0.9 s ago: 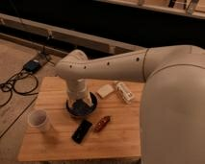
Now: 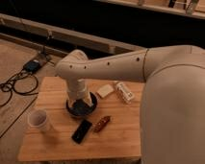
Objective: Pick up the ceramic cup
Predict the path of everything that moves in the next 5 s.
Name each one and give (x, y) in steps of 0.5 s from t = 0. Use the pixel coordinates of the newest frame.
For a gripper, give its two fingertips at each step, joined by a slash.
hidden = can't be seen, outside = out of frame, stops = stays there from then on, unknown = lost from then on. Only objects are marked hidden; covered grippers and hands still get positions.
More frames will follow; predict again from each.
white translucent cup: (39, 121) (39, 121) (39, 121) (39, 121) (39, 121) (39, 121) (39, 121) (39, 121) (39, 121) (41, 122) (41, 116)
robot's right gripper: (71, 108)/(91, 106) (71, 108)/(91, 106) (71, 108)/(91, 106) (71, 109)/(91, 106) (61, 120)/(80, 113) (46, 125)/(66, 115) (39, 125)/(58, 113) (40, 122)/(59, 111) (40, 125)/(58, 114) (46, 123)/(53, 118) (46, 116)/(48, 115)

